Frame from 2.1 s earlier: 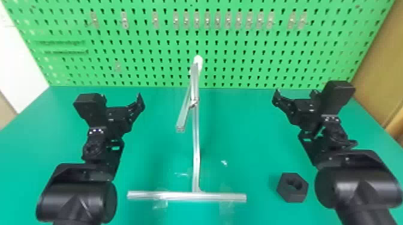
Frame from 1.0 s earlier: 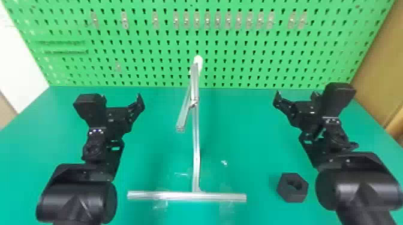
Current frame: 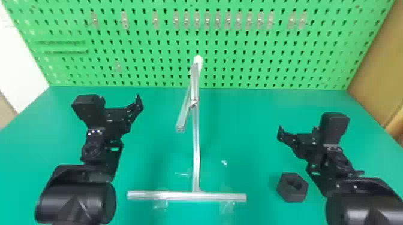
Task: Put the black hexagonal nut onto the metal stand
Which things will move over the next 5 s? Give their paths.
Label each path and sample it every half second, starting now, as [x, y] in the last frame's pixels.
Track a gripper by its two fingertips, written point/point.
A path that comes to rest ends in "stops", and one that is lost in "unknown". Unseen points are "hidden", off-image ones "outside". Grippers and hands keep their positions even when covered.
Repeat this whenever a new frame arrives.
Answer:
black hexagonal nut: [293, 187] [293, 187] [293, 187] [293, 187] [293, 187] [293, 187] [291, 188] [293, 187] [295, 185] [298, 177] [302, 148]
robot's right gripper: [282, 125]/[313, 126] [287, 144]/[318, 144] [294, 161]/[325, 161] [295, 172]/[325, 171] [295, 175]/[326, 175] [295, 180]/[325, 179] [292, 180]/[322, 180] [296, 179]/[314, 179] [300, 179]/[308, 179] [302, 173]/[311, 172] [309, 142]/[318, 141]

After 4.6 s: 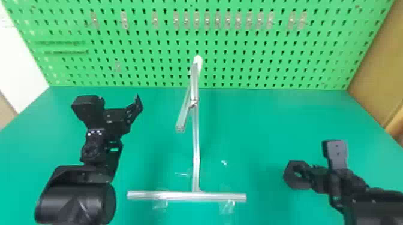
black hexagonal nut: [298, 175] [303, 141] [304, 106] [292, 73] [275, 52] [256, 46] [236, 40] [217, 35] [206, 38] [199, 44] [197, 53]
robot's right gripper: [303, 168]/[312, 167] [309, 135]/[319, 133] [310, 97]/[320, 94] [298, 59]/[308, 55] [276, 41]/[285, 36] [254, 36]/[262, 31] [232, 27]/[239, 24] [215, 24]/[222, 20] [203, 26]/[210, 23] [196, 37]/[203, 33] [195, 43]/[202, 39]

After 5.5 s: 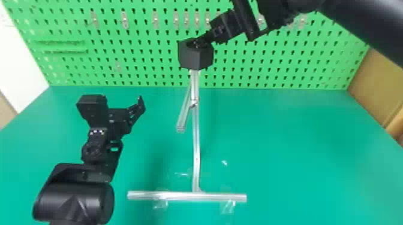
black hexagonal nut: [196, 54] [195, 58] [195, 75] [196, 93] stops
robot's right gripper: [194, 44]/[201, 41] [193, 47]/[200, 44] [192, 51]/[201, 47] [189, 52]/[213, 41] [191, 49]/[216, 39] [215, 5]/[242, 0] [248, 3]/[273, 7] [262, 45]/[289, 48] [271, 77]/[302, 77] [268, 93]/[300, 93] [271, 98]/[302, 99]

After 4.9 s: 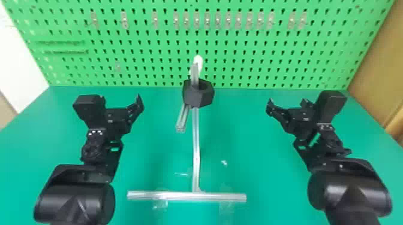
robot's left gripper: [107, 96]/[139, 95] [108, 97]/[140, 95] [108, 98]/[141, 96] [109, 98]/[141, 97] [110, 98]/[142, 97] [111, 98]/[143, 96] [111, 97]/[143, 95] [112, 98]/[144, 97] stops
robot's right gripper: [271, 98]/[302, 98] [271, 98]/[302, 99] [270, 96]/[302, 95] [275, 98]/[307, 97] [276, 99]/[308, 98] [276, 99]/[308, 99] [277, 98]/[309, 98] [277, 98]/[309, 98] [277, 98]/[309, 98] [280, 97]/[311, 99] [282, 97]/[314, 98]

